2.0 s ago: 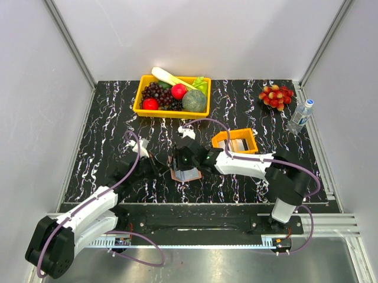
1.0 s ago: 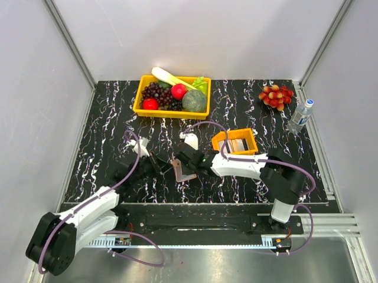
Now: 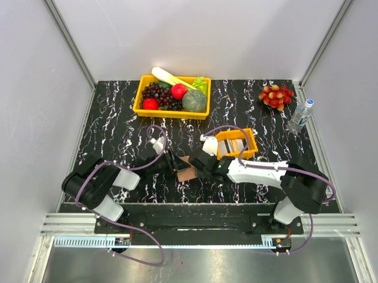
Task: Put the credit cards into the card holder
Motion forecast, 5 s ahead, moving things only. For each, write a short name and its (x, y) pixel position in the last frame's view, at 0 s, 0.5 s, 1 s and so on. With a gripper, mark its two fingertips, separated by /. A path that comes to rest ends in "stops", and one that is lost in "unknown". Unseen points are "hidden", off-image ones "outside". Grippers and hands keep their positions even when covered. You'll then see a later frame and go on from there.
pink leather card holder: (185, 169) (183, 168) (181, 168) (180, 168) (180, 168) (182, 167) (189, 160) hidden hidden (188, 179) (188, 179)
robot's left gripper: (186, 167)/(190, 165) (178, 167)/(185, 165) (167, 170)/(177, 168) (171, 171)/(176, 169) (172, 170)/(174, 169) (172, 169)/(177, 168) (164, 166)/(176, 163) (146, 167)/(160, 161) (138, 171)/(152, 163) (149, 169)/(163, 163) (168, 156)/(180, 154)
robot's right gripper: (199, 169)/(206, 168) (198, 170)/(205, 170) (184, 175)/(192, 177) (183, 171)/(191, 174) (184, 173)/(187, 174) (186, 173)/(186, 173) (197, 162)/(197, 162) (207, 169)/(207, 169) (189, 184)/(189, 184) (188, 196)/(197, 192) (199, 185)/(210, 187)

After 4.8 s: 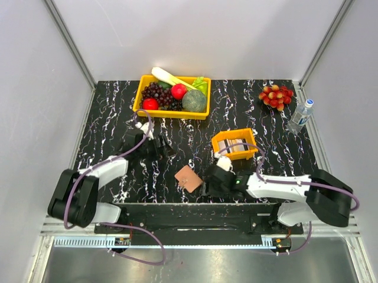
robot's left gripper: (163, 156)/(176, 153) (174, 162)/(185, 160) (177, 165)/(187, 164) (174, 169)/(184, 167) (168, 171)/(178, 167) (170, 182)/(181, 179) (175, 171)/(186, 170) (176, 178)/(185, 178) (180, 183)/(186, 182) (172, 176)/(182, 175) (174, 175)/(182, 174)
robot's right gripper: (201, 191)/(212, 192) (193, 174)/(204, 180) (192, 177)/(203, 185) (185, 168)/(196, 174) (179, 167)/(191, 169) (186, 156)/(199, 158) (200, 165)/(210, 167) (191, 165)/(201, 169) (184, 161)/(192, 164) (196, 151)/(207, 151) (192, 167)/(202, 165)

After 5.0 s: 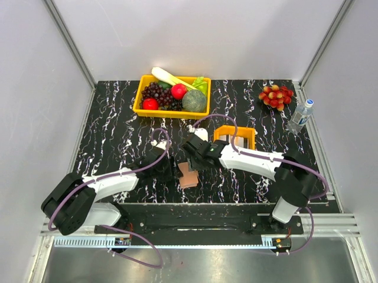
robot's right gripper: (192, 167)/(201, 165) (190, 169)/(198, 168) (193, 170)/(196, 169) (195, 169)/(195, 169) (193, 170)/(193, 170) (191, 170)/(191, 170) (191, 171)/(191, 171) (191, 171)/(191, 171) (191, 169)/(191, 169) (193, 170)/(193, 170) (194, 171)/(194, 171)

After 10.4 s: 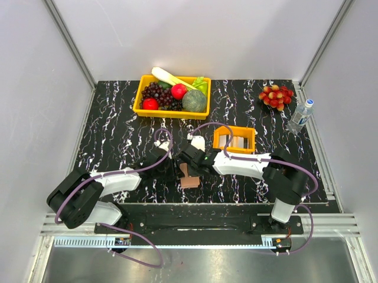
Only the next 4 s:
robot's left gripper: (181, 175)/(184, 175) (181, 175)/(184, 175) (181, 175)/(184, 175) (181, 175)/(184, 175) (181, 175)/(183, 175) (177, 174)/(184, 173) (179, 172)/(188, 171) (165, 164)/(181, 161) (135, 150)/(152, 143)
robot's right gripper: (192, 172)/(192, 172) (192, 172)/(192, 172) (192, 171)/(192, 171) (192, 172)/(192, 172) (189, 172)/(189, 172) (191, 162)/(198, 161) (196, 173)/(204, 173) (206, 155)/(223, 156) (273, 134)/(290, 145)

